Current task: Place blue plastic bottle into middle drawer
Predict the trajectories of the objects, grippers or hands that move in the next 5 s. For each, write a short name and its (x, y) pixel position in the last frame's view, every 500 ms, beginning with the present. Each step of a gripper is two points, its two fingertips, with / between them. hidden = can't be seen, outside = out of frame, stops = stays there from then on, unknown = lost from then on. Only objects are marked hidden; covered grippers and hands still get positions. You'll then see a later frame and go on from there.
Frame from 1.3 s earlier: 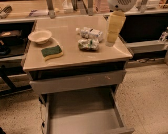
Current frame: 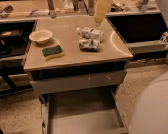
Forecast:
robot gripper with yellow fingers: (97, 25)/(101, 7) (96, 21)/(101, 4) (95, 17)/(100, 1) (96, 20)/(100, 4) (94, 23)/(99, 8) (93, 24)/(97, 10) (92, 27)/(96, 12) (93, 30)/(97, 16) (94, 33)/(98, 20) (93, 34)/(97, 21) (92, 36)/(96, 23)

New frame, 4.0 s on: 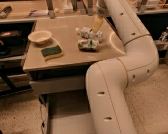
clear plastic bottle with blue label: (90, 34) (90, 34) (90, 34) (90, 34) (90, 34) (90, 34) (90, 34) (90, 33) (89, 33) (92, 29) (94, 25)
robot gripper with yellow fingers: (94, 33)/(98, 20) (93, 34)/(97, 21) (92, 36)/(96, 23) (91, 37)/(95, 25) (90, 39)/(94, 26) (89, 40)/(92, 28) (90, 39)/(92, 30) (91, 38)/(93, 31) (90, 37)/(92, 31) (93, 33)/(95, 27) (95, 30)/(97, 23)

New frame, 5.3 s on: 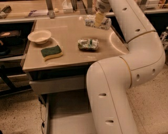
clear plastic bottle with blue label: (96, 22) (100, 18) (103, 20) (107, 20) (113, 20) (116, 29) (119, 37) (120, 40) (121, 55) (122, 65) (120, 69)
robot gripper with yellow fingers: (96, 27)/(99, 20) (101, 23)/(103, 16) (103, 25)/(106, 17) (107, 25)/(110, 17) (113, 26)/(116, 18) (116, 34)/(119, 26) (119, 43)/(122, 34) (120, 46)/(123, 37) (120, 61)/(124, 52) (120, 72)/(124, 63) (119, 75)/(123, 66)

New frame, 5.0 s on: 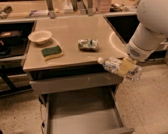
clear plastic bottle with blue label: (120, 69) (109, 85) (105, 90) (100, 96) (93, 101) (90, 103) (86, 106) (83, 110) (80, 113) (79, 116) (79, 116)
robot gripper with yellow fingers: (119, 75)/(123, 66) (108, 91)/(112, 82) (103, 96)/(107, 88) (98, 101)/(103, 93) (90, 105)/(95, 98) (87, 107)/(93, 101) (83, 110)/(88, 104) (80, 114)/(86, 107) (77, 117)/(83, 111) (76, 119)/(82, 113) (76, 118)/(82, 113)

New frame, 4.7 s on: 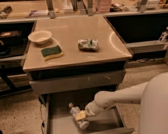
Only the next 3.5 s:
clear plastic bottle with blue label: (79, 116) (80, 115) (81, 114) (82, 114) (82, 114) stops
robot gripper with yellow fingers: (76, 119)/(82, 114) (76, 118)/(82, 113) (78, 116)/(83, 111) (79, 116)/(84, 111) (79, 116)/(85, 111) (80, 116)/(86, 112) (78, 116)/(87, 114) (76, 115)/(88, 116)

